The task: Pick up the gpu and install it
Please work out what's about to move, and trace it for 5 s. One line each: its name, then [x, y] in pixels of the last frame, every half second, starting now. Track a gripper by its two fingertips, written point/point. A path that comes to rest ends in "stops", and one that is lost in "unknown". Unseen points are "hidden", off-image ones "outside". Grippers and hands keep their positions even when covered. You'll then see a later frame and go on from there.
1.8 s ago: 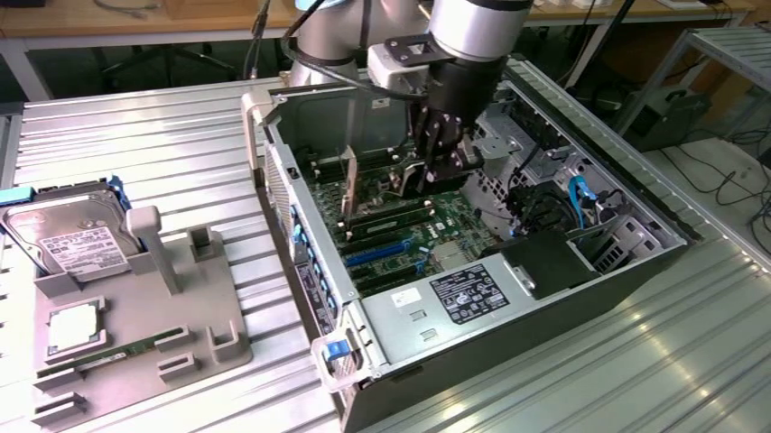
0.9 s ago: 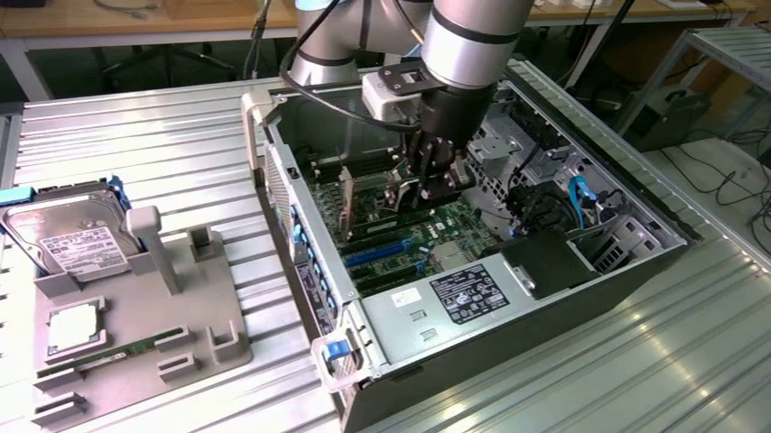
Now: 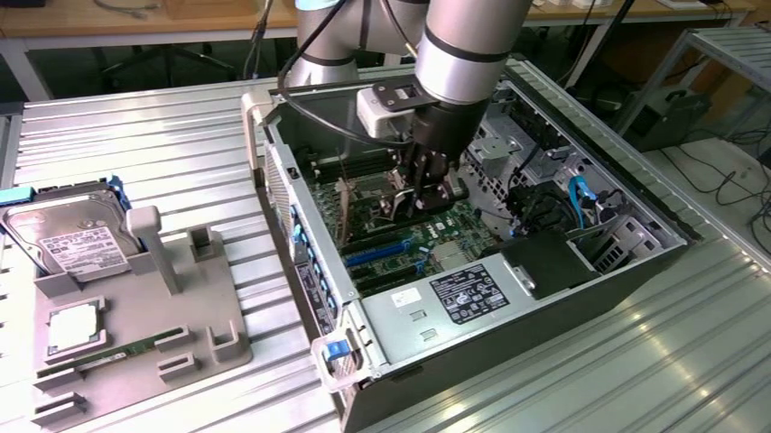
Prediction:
graphics card: [400, 208] [398, 210] [396, 211] [395, 212] [394, 214] [392, 216] [391, 219] [390, 222] [389, 225] [388, 228] [387, 231]
gripper: [409, 203]/[415, 213] [405, 205]/[411, 215] [405, 205]/[411, 215] [404, 205]/[410, 215] [403, 208]/[409, 218] [401, 211]/[407, 221] [400, 215]/[406, 225] [399, 217]/[405, 227] [398, 219]/[403, 230] [397, 222]/[403, 233] [396, 226]/[401, 236]

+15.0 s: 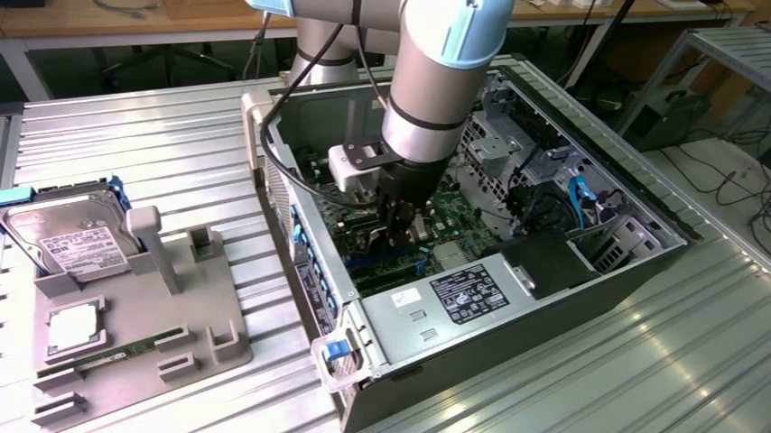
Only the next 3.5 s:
gripper: [384, 238]/[389, 248] [384, 238]/[389, 248] [384, 240]/[389, 250] [383, 243]/[388, 253] [383, 243]/[388, 253] [383, 233]/[391, 248] [386, 222]/[394, 237] [389, 210]/[397, 225]

